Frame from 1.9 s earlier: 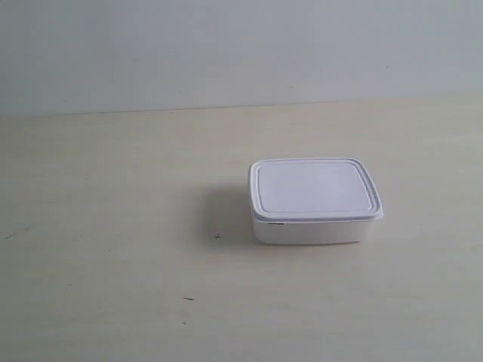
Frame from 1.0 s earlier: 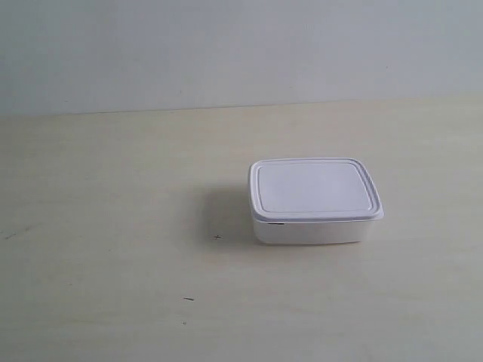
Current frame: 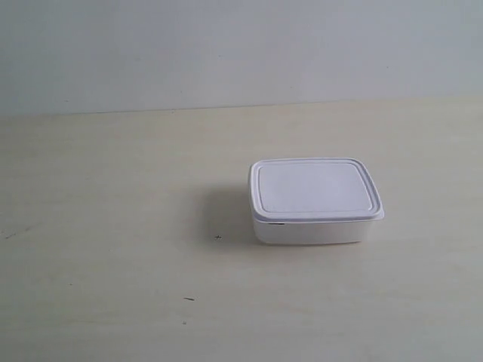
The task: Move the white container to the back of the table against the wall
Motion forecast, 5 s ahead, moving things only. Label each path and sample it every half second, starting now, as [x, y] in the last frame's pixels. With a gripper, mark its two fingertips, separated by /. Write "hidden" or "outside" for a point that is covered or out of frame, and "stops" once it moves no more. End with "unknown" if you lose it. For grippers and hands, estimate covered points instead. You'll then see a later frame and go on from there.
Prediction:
white lidded container: [314, 201] [314, 201] [314, 201] [314, 201] [314, 201] [314, 201] [314, 201] [314, 201] [315, 200] [313, 191] [312, 182]
left gripper: outside outside [24, 113]/[23, 110] [87, 146]/[85, 143] [190, 200]/[190, 197] [263, 253]/[263, 249] [300, 251]/[300, 247] [316, 244]/[316, 241] [321, 235]/[321, 232] [318, 223]/[318, 220] [315, 211]/[315, 208]
right gripper: outside outside [448, 152]/[449, 148] [415, 170]/[416, 166] [361, 201]/[362, 197] [315, 225]/[316, 222] [322, 227]/[323, 223] [321, 226]/[322, 223] [318, 235]/[318, 232] [308, 226]/[308, 223] [298, 216]/[298, 213]

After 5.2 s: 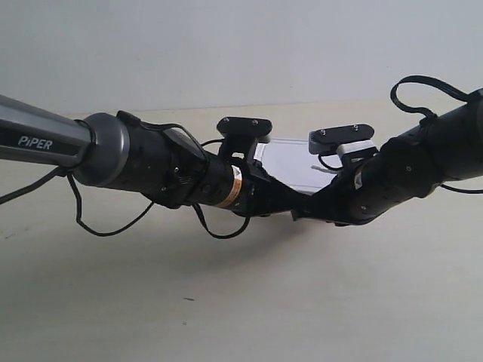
white lidded container: [311, 179] [313, 174] [315, 169] [316, 164] [317, 156] [318, 148] [313, 135] [308, 124] [304, 117] [304, 113] [304, 110]
left gripper: [314, 207]/[314, 204] [313, 201]/[313, 198] [311, 195]/[311, 192] [308, 195]/[308, 192] [297, 218]/[297, 215] [285, 242]/[285, 238] outside [74, 310]/[71, 299] [64, 301]/[60, 290] [62, 298]/[57, 288] [61, 298]/[57, 287]
right gripper: [294, 213]/[294, 210] [298, 205]/[299, 202] [302, 197]/[303, 194] [305, 188]/[305, 185] [299, 178]/[300, 175] [293, 169]/[294, 166] [284, 149]/[284, 146] [274, 136]/[274, 134] [268, 131]/[268, 128] stops

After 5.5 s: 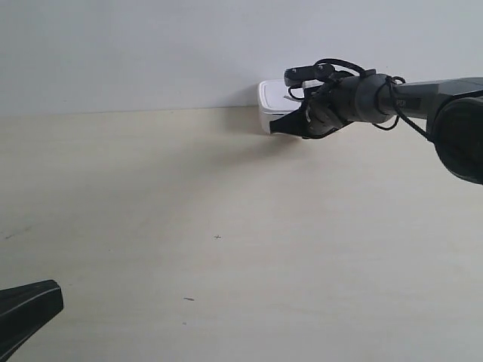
left gripper: [61, 297]/[57, 287] [61, 297]/[57, 287] [61, 303]/[56, 292] [60, 313]/[56, 302] [62, 321]/[58, 310] outside outside outside outside outside outside
right gripper: [271, 128]/[271, 126] [269, 127]/[269, 125] [270, 119]/[270, 116] [324, 118]/[325, 115] [446, 145]/[448, 139] outside [451, 278]/[457, 265] [448, 290]/[453, 278] [442, 312]/[447, 300] outside outside

